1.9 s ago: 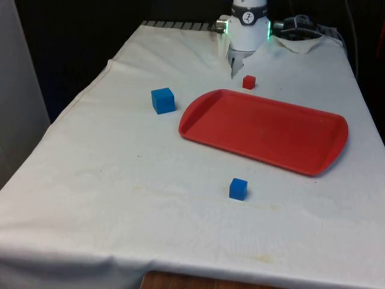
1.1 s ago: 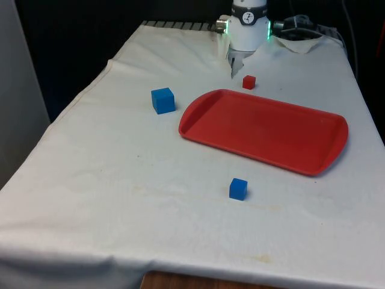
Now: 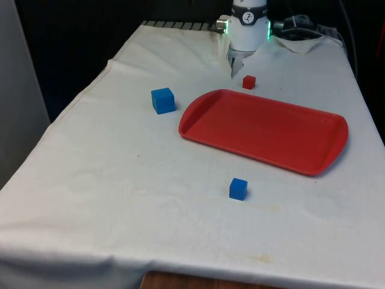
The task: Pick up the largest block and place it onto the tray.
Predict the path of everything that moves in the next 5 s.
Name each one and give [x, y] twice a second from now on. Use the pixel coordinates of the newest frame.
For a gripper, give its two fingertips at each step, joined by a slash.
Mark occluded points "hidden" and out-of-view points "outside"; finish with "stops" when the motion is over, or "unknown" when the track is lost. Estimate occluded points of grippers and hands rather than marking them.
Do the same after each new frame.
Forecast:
black robot gripper: outside [136, 13]/[179, 19] [134, 33]/[174, 39] [134, 48]/[173, 54] [135, 62]/[173, 65] [137, 72]/[175, 74] [141, 82]/[177, 82] [144, 92]/[179, 90] [145, 97]/[177, 95] [147, 101]/[173, 99] [149, 101]/[170, 99]

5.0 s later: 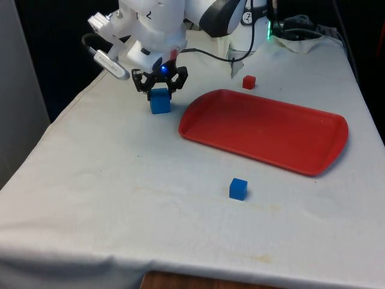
large blue block: [159, 101] [159, 91] [158, 79] [160, 66] [172, 63] [188, 65] [207, 69] [225, 73] [239, 82] [246, 95] [251, 107]
black robot gripper: [149, 101]/[170, 99] [148, 91]/[170, 90] [146, 80]/[169, 78] [148, 67]/[171, 65] [159, 63]/[183, 61] [176, 66]/[200, 63] [194, 70]/[218, 67] [213, 73]/[237, 71] [227, 82]/[251, 79] [233, 95]/[257, 93] [239, 107]/[263, 104]

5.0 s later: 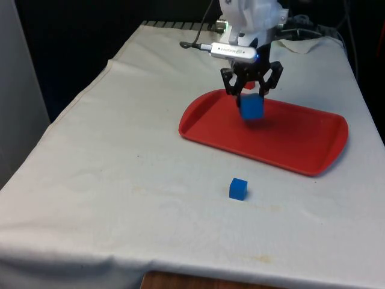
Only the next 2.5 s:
large blue block: [251, 107] [254, 111] [256, 116] [258, 120] stops
black robot gripper: [239, 107]/[263, 104] [239, 110]/[268, 106] [238, 113]/[272, 108] [239, 114]/[277, 109] [245, 100]/[284, 92] [248, 86]/[288, 79]

